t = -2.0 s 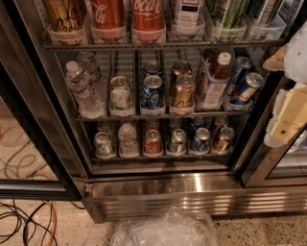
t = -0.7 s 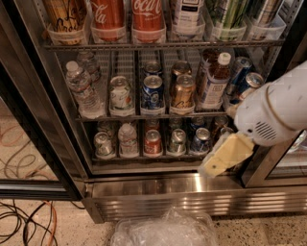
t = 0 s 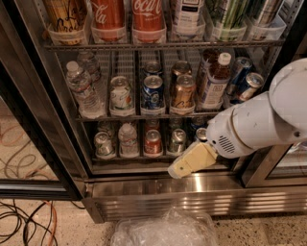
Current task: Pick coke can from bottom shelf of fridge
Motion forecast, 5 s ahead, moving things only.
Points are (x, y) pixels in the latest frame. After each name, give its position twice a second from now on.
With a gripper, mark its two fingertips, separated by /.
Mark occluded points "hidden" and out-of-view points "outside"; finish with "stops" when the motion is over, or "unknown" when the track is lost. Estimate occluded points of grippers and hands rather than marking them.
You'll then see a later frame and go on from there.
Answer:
robot gripper: (170, 173)/(208, 126) (152, 179)/(193, 137) (134, 184)/(179, 148) (120, 188)/(168, 156) (114, 187)/(164, 158) (108, 186)/(160, 161) (107, 182)/(161, 161) (101, 188)/(153, 169) (97, 183)/(149, 165) (100, 180)/(151, 163) (102, 177)/(153, 163)

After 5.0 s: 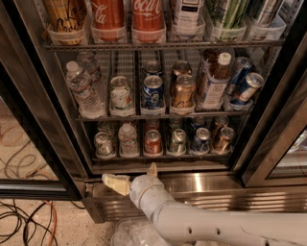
robot gripper: (102, 177)/(153, 163) (111, 167)/(162, 158) (117, 161)/(167, 155) (122, 157)/(172, 153) (125, 150)/(170, 148) (130, 147)/(169, 145) (136, 146)/(169, 146) (136, 146)/(168, 145) (139, 144)/(166, 143) (139, 142)/(165, 141) (139, 140)/(163, 139)

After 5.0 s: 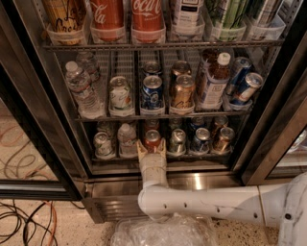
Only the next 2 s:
red coke can: (153, 143) (152, 142) (153, 141) (154, 139) (156, 135)
robot gripper: (139, 140)/(163, 139) (141, 140)/(163, 139) (142, 139)/(163, 138) (143, 137)/(165, 136) (144, 135)/(167, 133)

